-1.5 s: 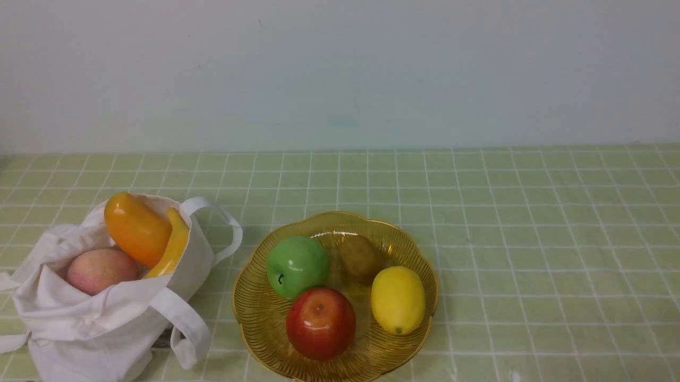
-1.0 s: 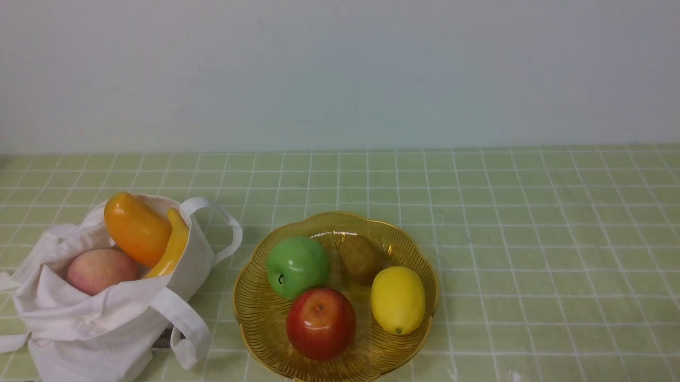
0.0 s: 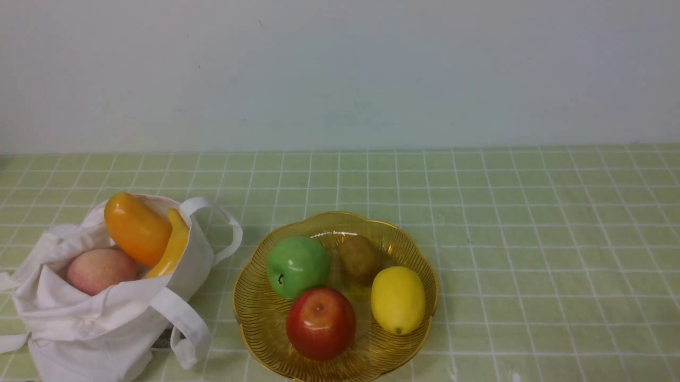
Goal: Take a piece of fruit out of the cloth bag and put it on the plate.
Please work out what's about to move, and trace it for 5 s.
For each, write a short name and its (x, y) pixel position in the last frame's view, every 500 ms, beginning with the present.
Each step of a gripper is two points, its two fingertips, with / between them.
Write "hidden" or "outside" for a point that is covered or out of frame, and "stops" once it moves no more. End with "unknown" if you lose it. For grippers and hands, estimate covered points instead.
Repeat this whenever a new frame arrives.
yellow banana: (165, 261) (165, 261) (165, 261) (165, 261) (165, 261) (165, 261) (165, 261) (168, 264) (155, 258) (164, 207) (173, 156)
white cloth bag: (112, 293) (112, 293) (112, 293) (112, 293) (112, 293) (112, 293) (112, 293) (114, 294) (108, 290) (95, 292) (82, 294)
orange mango: (139, 230) (139, 230) (139, 230) (139, 230) (139, 230) (139, 230) (139, 230) (140, 232) (135, 229) (124, 244) (114, 259)
pink peach: (102, 276) (102, 276) (102, 276) (102, 276) (102, 276) (102, 276) (102, 276) (103, 275) (98, 271) (82, 276) (66, 282)
robot's left gripper: outside outside outside (65, 344)/(65, 344) (84, 300)/(84, 300) (109, 233)/(143, 230) (143, 237)/(183, 231) (168, 247)/(205, 241) (172, 238)/(193, 235) (120, 145)/(146, 147) (142, 73)/(166, 63)

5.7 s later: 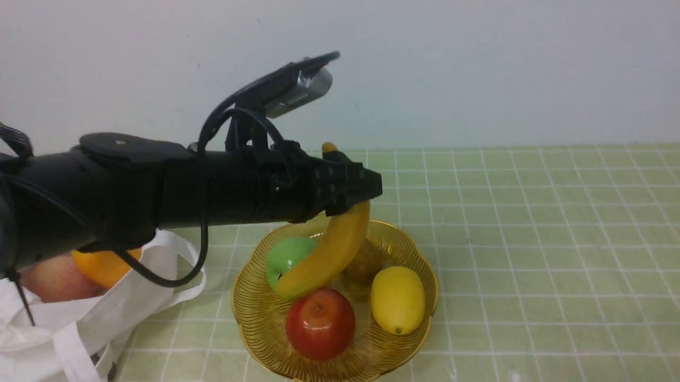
yellow banana: (335, 240) (320, 283) (308, 296) stops
red apple: (321, 324) (346, 336) stops
brown kiwi: (360, 258) (358, 255) (354, 247) stops
robot's left gripper: (355, 188)/(377, 184) (357, 203)/(393, 190) (346, 165)/(381, 161) (265, 106)/(265, 106) (89, 229)/(89, 229) (73, 362)/(73, 362) (65, 359)/(65, 359) (65, 358)/(65, 358) (40, 330)/(40, 330) outside outside

